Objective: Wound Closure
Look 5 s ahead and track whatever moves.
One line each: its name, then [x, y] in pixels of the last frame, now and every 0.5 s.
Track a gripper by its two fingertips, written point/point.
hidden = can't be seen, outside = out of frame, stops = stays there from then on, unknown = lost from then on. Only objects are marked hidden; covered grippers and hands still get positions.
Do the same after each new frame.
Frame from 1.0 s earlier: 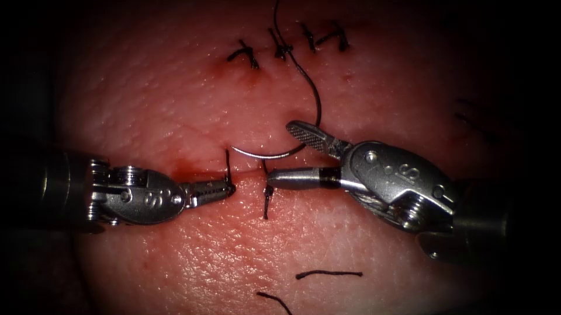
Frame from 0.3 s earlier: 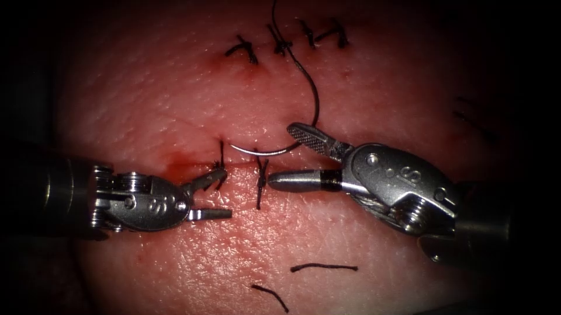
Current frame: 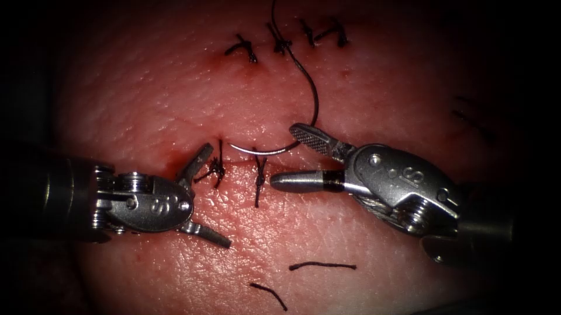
curved suture needle with black thread: [294, 124] [294, 124] [294, 124] [293, 124] [293, 124] [294, 120] [284, 115] [283, 139] [286, 155] [292, 165] [296, 174]
left gripper: [209, 146]/[230, 244] [231, 123]/[257, 219] [280, 97]/[308, 165] [301, 113]/[322, 168] [293, 132]/[308, 175] [288, 144]/[294, 161] [275, 142]/[280, 158] [265, 168]/[269, 187] [263, 185]/[266, 205] [266, 195]/[269, 215] [267, 199]/[271, 226]
right gripper: [290, 128]/[271, 181] [317, 144]/[300, 199] [340, 165]/[323, 220] [342, 174]/[324, 228] [342, 177]/[325, 231] [340, 176]/[322, 230] [341, 168]/[319, 220] [349, 145]/[321, 189] [345, 133]/[314, 170] [333, 129]/[302, 160] [324, 126]/[293, 152]

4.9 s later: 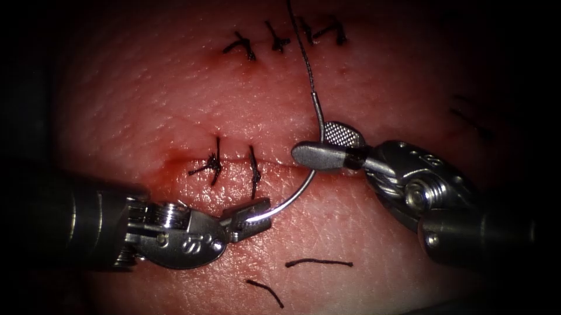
curved suture needle with black thread: [296, 173] [296, 178] [296, 183] [297, 182] [293, 204] [283, 198] [277, 196] [272, 197] [268, 194] stops
left gripper: [268, 203]/[271, 223] [260, 185]/[270, 237] [251, 167]/[270, 251] [248, 155]/[270, 263] [259, 154]/[275, 252] [275, 159]/[270, 242] [283, 174]/[273, 238] [287, 189]/[277, 235] [285, 200]/[280, 225] [285, 209]/[282, 218] [289, 210]/[286, 217]
right gripper: [324, 125]/[292, 152] [321, 129]/[296, 150] [317, 132]/[301, 149] [314, 131]/[305, 143] [310, 141]/[303, 158] [296, 135]/[293, 156] [289, 134]/[287, 157] [286, 136]/[283, 163] [287, 131]/[281, 173] [288, 119]/[276, 178] [292, 101]/[266, 160]

